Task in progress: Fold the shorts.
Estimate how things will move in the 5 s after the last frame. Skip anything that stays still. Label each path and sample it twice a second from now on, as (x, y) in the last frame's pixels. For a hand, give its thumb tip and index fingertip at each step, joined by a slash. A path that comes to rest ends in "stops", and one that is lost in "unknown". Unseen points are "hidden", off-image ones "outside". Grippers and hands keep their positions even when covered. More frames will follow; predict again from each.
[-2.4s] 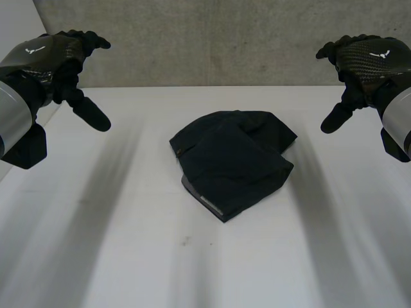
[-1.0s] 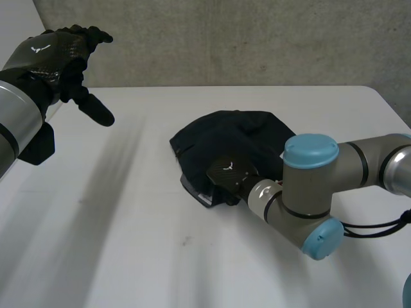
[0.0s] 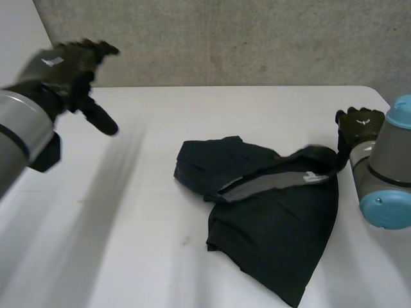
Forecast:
dark shorts: (264, 202) (265, 204) (270, 197) (271, 193) (267, 191) (229, 184) (220, 183) (220, 183) (221, 179) (216, 150) (209, 166)
left robot hand: (114, 131)/(117, 51) (123, 157)/(131, 82) (170, 206)/(189, 133) (222, 262)/(248, 194) (225, 247)/(243, 203) (169, 190)/(180, 159) (158, 226)/(173, 186) (162, 257)/(177, 215) (164, 236)/(175, 205) (137, 154)/(148, 126) (128, 137)/(136, 112)
right robot hand: (335, 167)/(337, 141) (256, 170)/(248, 145) (277, 129)/(268, 87) (335, 166)/(319, 112) (338, 208)/(329, 150) (317, 222)/(299, 161) (308, 211)/(291, 171) (304, 201)/(290, 178) (303, 200)/(290, 179) (316, 150)/(306, 132) (303, 186)/(288, 150)

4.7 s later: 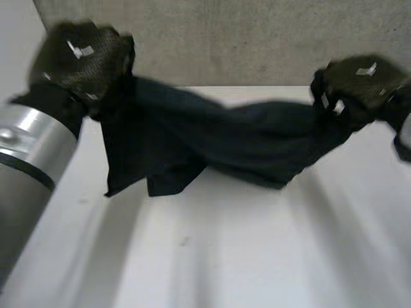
dark shorts: (213, 132) (207, 189) (205, 133) (203, 77) (203, 86) (203, 138) (204, 172) (204, 178) (203, 178) (203, 196) (209, 201)
left robot hand: (119, 108)/(129, 80) (133, 156)/(141, 133) outside outside outside (126, 65)/(130, 49) (130, 142)/(140, 92) (134, 286)/(150, 222) (132, 246)/(143, 214) (116, 269)/(132, 235) (131, 181)/(139, 157)
right robot hand: (325, 118)/(316, 101) (289, 231)/(270, 182) outside outside outside (292, 81)/(285, 61) (289, 169)/(273, 117) (295, 227)/(272, 188) (289, 206)/(275, 185) (303, 230)/(288, 207) (302, 196)/(288, 173)

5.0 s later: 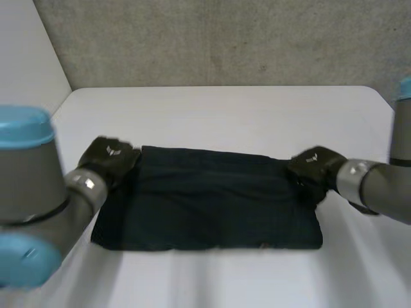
dark shorts: (209, 201) (213, 183) (215, 183) (226, 186) (251, 190) (261, 193) (261, 194) (261, 193) (258, 194) (243, 198) (221, 207)
left robot hand: (131, 181)/(139, 157) (139, 160)/(145, 131) (138, 186)/(144, 140) (129, 203)/(136, 144) (121, 197)/(130, 133) (120, 197)/(129, 132) (123, 194)/(133, 127) (130, 193)/(141, 125) (133, 199)/(143, 133) (133, 192)/(143, 125) (140, 158)/(151, 87)
right robot hand: (302, 196)/(288, 173) (295, 163)/(280, 125) (301, 188)/(287, 149) (316, 212)/(304, 183) (341, 203)/(330, 174) (268, 204)/(256, 181) (262, 209)/(242, 180) (366, 196)/(341, 160) (342, 198)/(328, 172) (285, 163)/(271, 137) (233, 165)/(212, 108)

